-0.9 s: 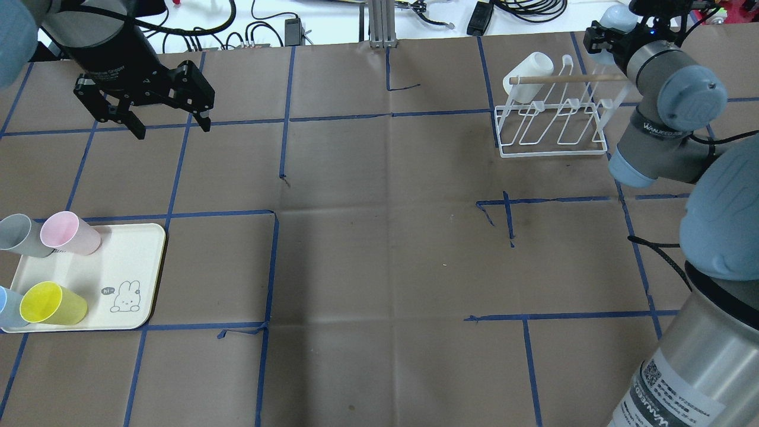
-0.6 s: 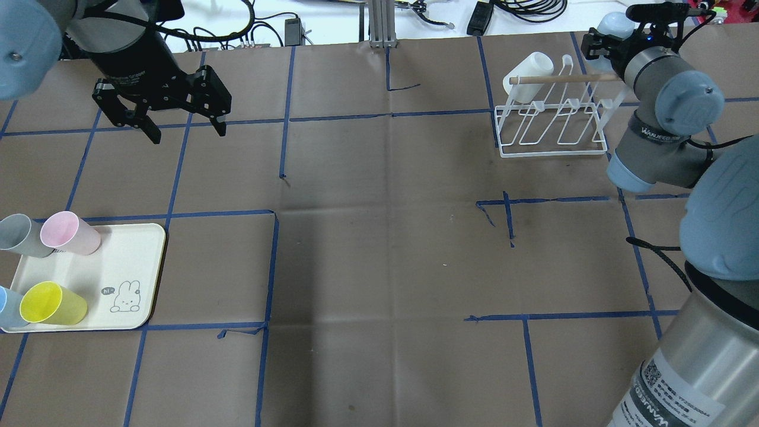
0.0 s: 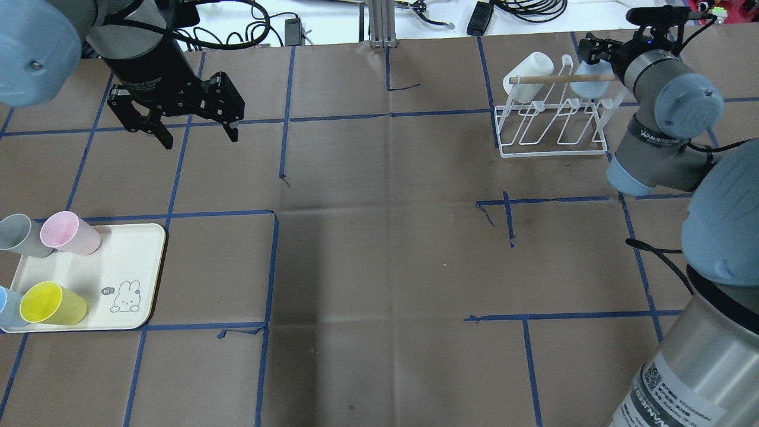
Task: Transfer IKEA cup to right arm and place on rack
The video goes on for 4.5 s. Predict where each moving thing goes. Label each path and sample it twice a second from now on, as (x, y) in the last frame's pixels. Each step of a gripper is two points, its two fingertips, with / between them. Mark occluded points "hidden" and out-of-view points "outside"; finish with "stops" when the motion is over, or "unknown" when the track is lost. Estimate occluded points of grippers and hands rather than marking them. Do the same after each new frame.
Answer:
robot's right gripper: (592, 36)/(630, 35) (590, 33)/(636, 33) (599, 12)/(648, 11) (587, 37)/(637, 41) (544, 96)/(595, 101) (521, 133)/(580, 130) (498, 147)/(561, 144) stops

